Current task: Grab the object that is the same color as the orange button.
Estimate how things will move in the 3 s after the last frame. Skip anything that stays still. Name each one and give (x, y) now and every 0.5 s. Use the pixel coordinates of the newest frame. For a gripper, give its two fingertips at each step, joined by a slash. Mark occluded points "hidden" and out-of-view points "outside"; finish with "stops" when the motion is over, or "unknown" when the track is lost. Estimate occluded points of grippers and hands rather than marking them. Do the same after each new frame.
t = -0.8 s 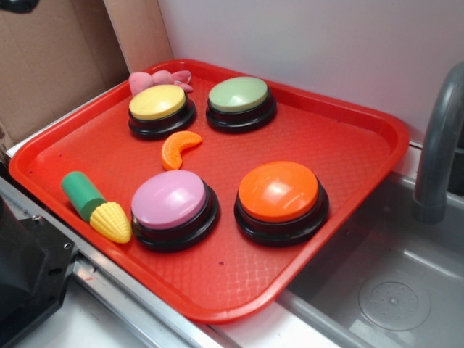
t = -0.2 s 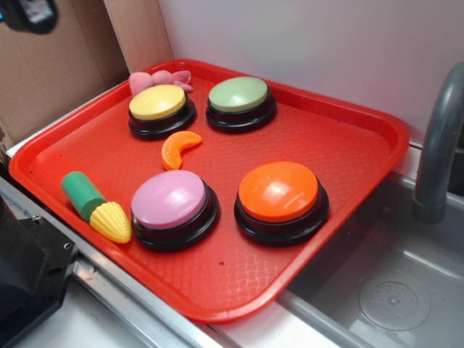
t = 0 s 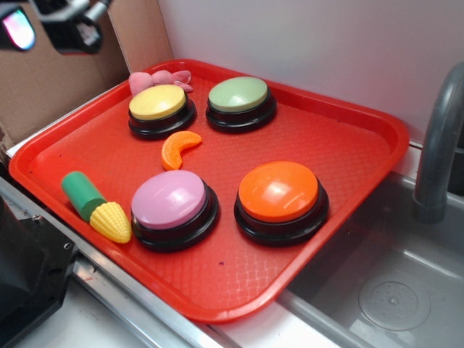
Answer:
orange toy fruit slice: (178, 148) (178, 148) (178, 148) (167, 149) (157, 149) (151, 144) (149, 139)
robot's right gripper: (28, 49)/(81, 50) (90, 121)/(145, 116) (123, 151)/(174, 147) (134, 163)/(183, 159) (144, 161)/(176, 157) (146, 160)/(171, 157) (145, 129)/(173, 125)

